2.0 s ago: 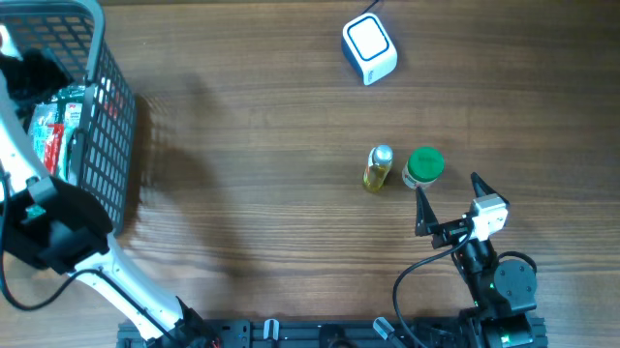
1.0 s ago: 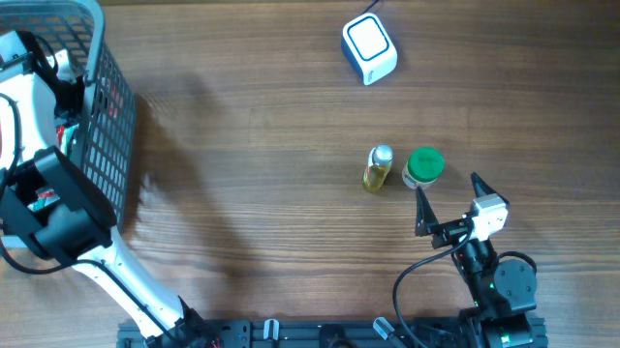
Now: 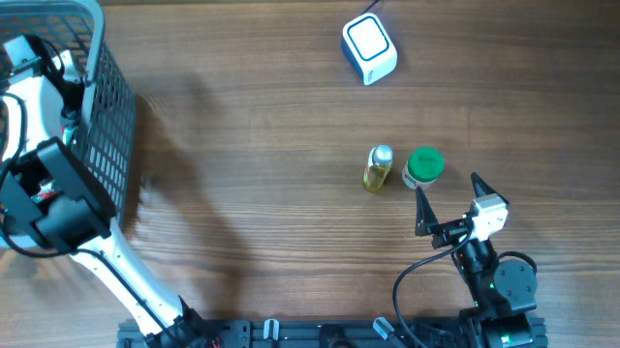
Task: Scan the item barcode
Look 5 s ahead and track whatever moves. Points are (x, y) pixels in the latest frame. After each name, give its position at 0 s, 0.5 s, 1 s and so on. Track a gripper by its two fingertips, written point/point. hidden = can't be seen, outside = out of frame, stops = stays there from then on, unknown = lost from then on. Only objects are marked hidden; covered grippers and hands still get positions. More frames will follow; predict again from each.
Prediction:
small pink tissue pack: hidden hidden hidden (134, 68) (236, 120) (283, 176) (303, 196) (317, 206) (327, 210) hidden hidden
robot's left gripper: (93, 112)/(120, 97) (108, 107)/(108, 106) (57, 69)/(58, 69) (114, 86)/(114, 86) (255, 137)/(256, 137) (277, 188)/(278, 188) (303, 207)/(306, 207) (316, 214)/(318, 214) (325, 220)/(329, 221) (311, 218)/(344, 224) (311, 212)/(347, 219)

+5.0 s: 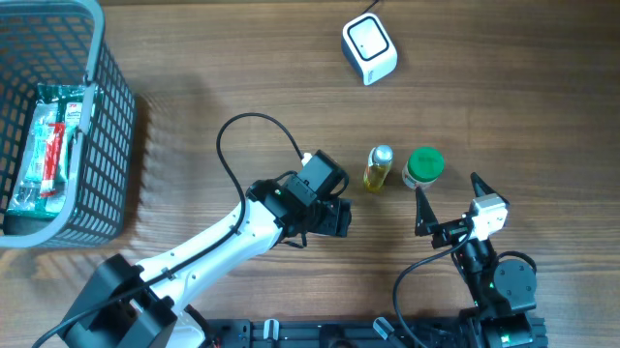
green 3M glove package: (50, 151) (50, 151) (50, 151) hidden (50, 151) (50, 151) (50, 151) (50, 151) (50, 151) (52, 147) (34, 97)
robot's left gripper: (311, 212)/(347, 219) (303, 207)/(346, 215) (216, 52)/(281, 55) outside/(79, 2) outside/(8, 57) outside/(45, 97) (38, 138)/(87, 137) (37, 155)/(83, 152) (50, 158)/(89, 156) (67, 150)/(69, 149) outside

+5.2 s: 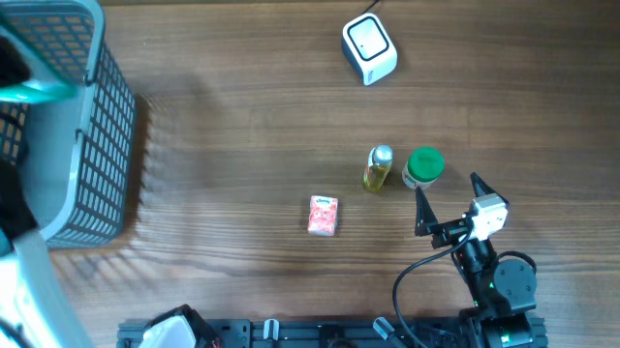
green 3M glove package: (21, 66) (161, 125) (280, 176) stops
red stick packet: hidden hidden (279, 183) (276, 196) stops
robot's left gripper: outside (216, 105)/(219, 104) (281, 175)/(291, 175) (255, 165)/(301, 165) (197, 143)/(246, 132) (191, 143)/(239, 131) stops

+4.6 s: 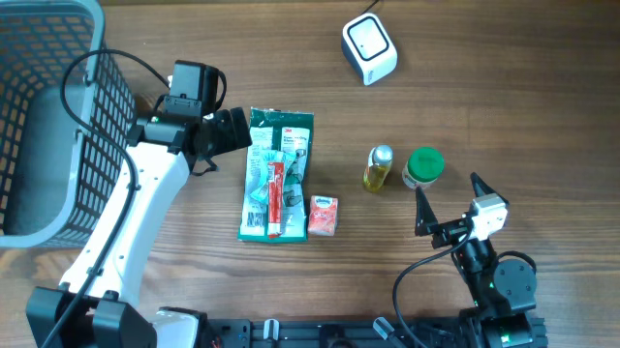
robot's right gripper: (420, 189)/(470, 176) (420, 189)/(470, 176) (420, 189)/(469, 176) (422, 192)/(467, 185) (442, 177)/(495, 170) (443, 120)/(505, 114) (431, 126)/(476, 132) (426, 138)/(475, 153) (424, 136)/(467, 154) (418, 145)/(455, 169) (410, 156)/(437, 177)

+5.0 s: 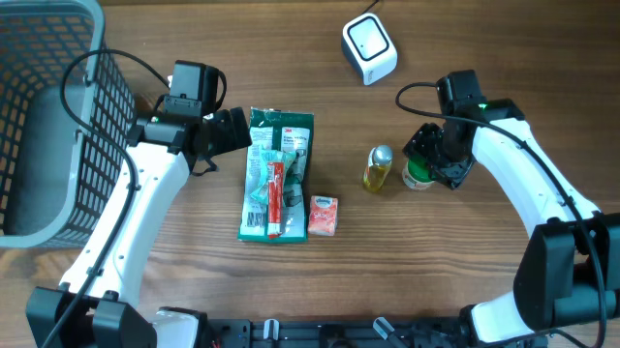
green-lidded jar: (423, 168) (425, 169) (434, 168) (441, 167) stops
robot's right gripper: (410, 156)/(437, 177) (415, 160)/(439, 175) (423, 162)/(452, 167) (423, 151)/(471, 159) (427, 148)/(468, 174) (426, 149)/(459, 182) (429, 154)/(455, 178) (429, 158)/(456, 172) (426, 160)/(462, 164) (422, 142)/(470, 157) (411, 148)/(455, 169)

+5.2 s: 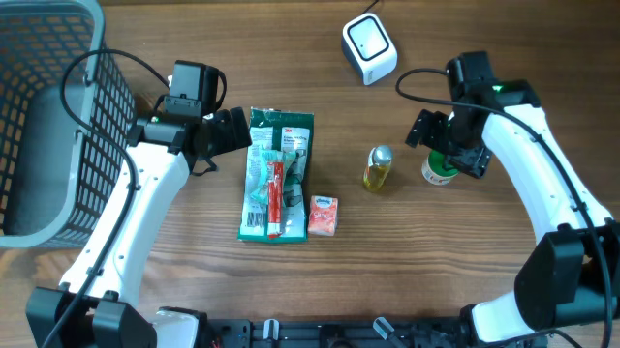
robot's right gripper: (415, 144)/(458, 166) (427, 143)/(468, 169) (427, 141)/(468, 168) (424, 148)/(462, 175) (426, 149)/(460, 177) (431, 152)/(458, 173) (431, 155)/(459, 169) (426, 157)/(456, 159) (423, 142)/(470, 142) (422, 142)/(469, 145) (418, 154)/(463, 158)

